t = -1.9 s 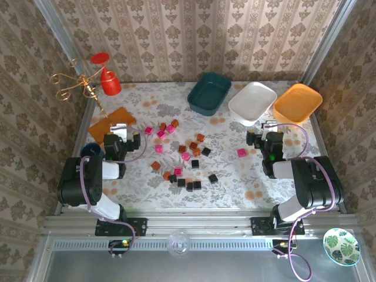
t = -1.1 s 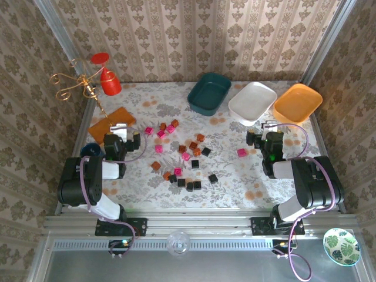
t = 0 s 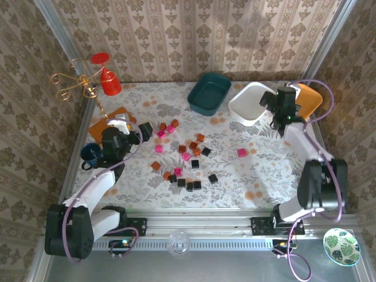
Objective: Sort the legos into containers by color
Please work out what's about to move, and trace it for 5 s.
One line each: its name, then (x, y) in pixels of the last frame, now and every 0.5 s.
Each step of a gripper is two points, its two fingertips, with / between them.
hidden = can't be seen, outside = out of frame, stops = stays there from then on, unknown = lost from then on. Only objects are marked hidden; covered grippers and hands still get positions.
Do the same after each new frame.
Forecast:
teal container: (210, 94) (210, 94) (210, 94) (210, 94) (206, 93) (194, 92) (184, 92) (179, 92) stops
white container: (253, 103) (253, 103) (249, 103) (246, 102) (240, 100) (227, 96) (217, 95) (211, 94) stops
orange container: (297, 105) (297, 105) (275, 125) (273, 123) (268, 119) (256, 112) (247, 108) (242, 107) stops
robot's left gripper: (129, 125)/(147, 122) (136, 130)/(154, 127) (134, 135)/(153, 132) (132, 135)/(151, 132) (129, 138)/(148, 135) (129, 143)/(148, 140) (130, 146)/(149, 143) (135, 132)/(152, 129) (141, 129)/(154, 128) (145, 130)/(153, 129) (155, 118)/(161, 117)
robot's right gripper: (270, 96)/(290, 106) (262, 94)/(276, 105) (248, 104)/(262, 114) (256, 101)/(268, 108) (254, 103)/(261, 105) (238, 98)/(245, 99) (222, 97)/(230, 96) (227, 92)/(243, 89) (233, 112)/(250, 112) (234, 116)/(250, 117) (233, 127)/(248, 129)

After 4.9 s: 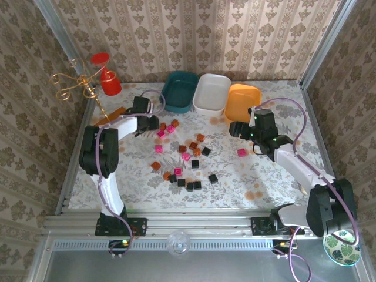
pink lego brick: (241, 153) (241, 153) (241, 153) hidden hidden hidden hidden (184, 102) stops
robot's left gripper: (151, 125)/(156, 125) (169, 83)/(175, 83) (168, 90)/(181, 90) (164, 122)/(177, 121) (160, 132)/(173, 132) (154, 135)/(169, 135) (149, 136)/(164, 135) (148, 142)/(164, 141) (152, 142)/(166, 142) (158, 145)/(165, 145) (159, 132)/(165, 132)
robot's right gripper: (233, 126)/(248, 128) (234, 129)/(250, 131) (238, 145)/(254, 147) (234, 153)/(248, 154) (227, 154)/(233, 153) (193, 113)/(197, 113) (180, 87)/(186, 89) (183, 77)/(194, 79) (202, 117)/(217, 115) (207, 128)/(223, 127) (215, 135)/(231, 134)

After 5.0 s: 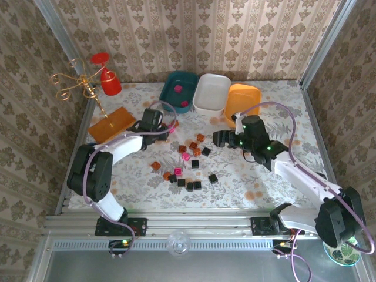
black lego brick: (213, 179) (213, 179) (213, 179) hidden hidden hidden hidden (209, 93) stops
robot's left gripper: (159, 131)/(165, 131) (161, 97)/(168, 96) (162, 90)/(174, 89) (160, 116)/(173, 115) (159, 130)/(172, 129) (152, 134)/(167, 133) (151, 139)/(166, 138) (150, 145)/(167, 145) (155, 145)/(171, 144) (157, 140)/(170, 140) (157, 130)/(167, 130)
robot's right gripper: (215, 135)/(231, 134) (218, 145)/(235, 143) (215, 162)/(232, 158) (210, 181)/(224, 174) (210, 179)/(216, 176) (212, 143)/(218, 142) (213, 96)/(218, 97) (209, 77)/(220, 81) (217, 113)/(231, 116) (223, 124)/(238, 126) (223, 125)/(238, 127)

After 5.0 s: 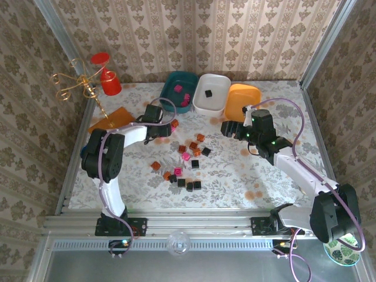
robot's left gripper: (157, 130)/(167, 130) (158, 133)/(168, 133) (158, 133)/(166, 133) (157, 119)/(165, 119) (166, 93)/(175, 93) (161, 98)/(176, 100) (154, 127)/(166, 128) (157, 129)/(166, 130) (160, 125)/(166, 126) (164, 120)/(169, 121) (220, 110)/(224, 112)
robot's right gripper: (223, 125)/(238, 126) (223, 125)/(238, 127) (223, 126)/(238, 127) (224, 131)/(238, 132) (218, 143)/(233, 143) (215, 150)/(231, 149) (216, 150)/(232, 148) (218, 151)/(235, 148) (219, 152)/(235, 149) (228, 144)/(246, 143) (250, 140)/(269, 143)

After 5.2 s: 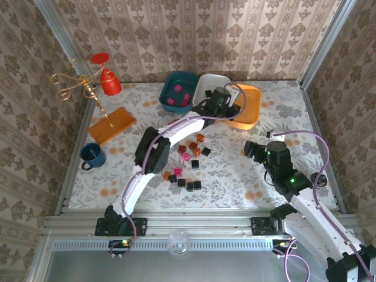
black lego brick: (206, 152) (206, 152) (206, 152) hidden hidden hidden hidden hidden hidden hidden (203, 100)
robot's left gripper: (234, 106)/(238, 108) (228, 100)/(239, 106) (188, 123)/(201, 129) (170, 134)/(184, 138) (162, 141)/(175, 143) (161, 141)/(174, 143) (161, 142)/(174, 144) (162, 142)/(175, 144) (161, 142)/(175, 144) (163, 147)/(177, 148) (168, 147)/(181, 151)
robot's right gripper: (250, 142)/(270, 145) (250, 144)/(270, 147) (231, 152)/(249, 152) (229, 131)/(247, 132) (204, 155)/(216, 150) (204, 149)/(212, 145) (208, 144)/(215, 142) (211, 104)/(216, 105) (204, 93)/(217, 95) (198, 134)/(211, 130) (198, 136)/(207, 132)

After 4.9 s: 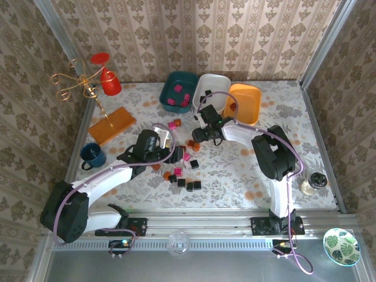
brown lego brick: (196, 147) (196, 147) (196, 147) (196, 147) (196, 147) (196, 147) hidden hidden hidden (235, 110) (234, 112)
robot's left gripper: (169, 147)/(182, 150) (168, 148)/(181, 151) (170, 148)/(183, 152) (186, 142)/(198, 148) (189, 136)/(201, 142) (161, 144)/(175, 147) (162, 146)/(176, 150) (162, 146)/(176, 150) (179, 151)/(192, 158) (197, 136)/(210, 144) (165, 141)/(181, 147)
robot's right gripper: (197, 136)/(207, 132) (202, 136)/(209, 133) (207, 135)/(212, 134) (239, 104)/(243, 105) (239, 96)/(250, 100) (200, 141)/(214, 136) (195, 150)/(205, 144) (199, 140)/(205, 137) (226, 120)/(232, 120) (237, 99)/(245, 103) (215, 122)/(230, 121)

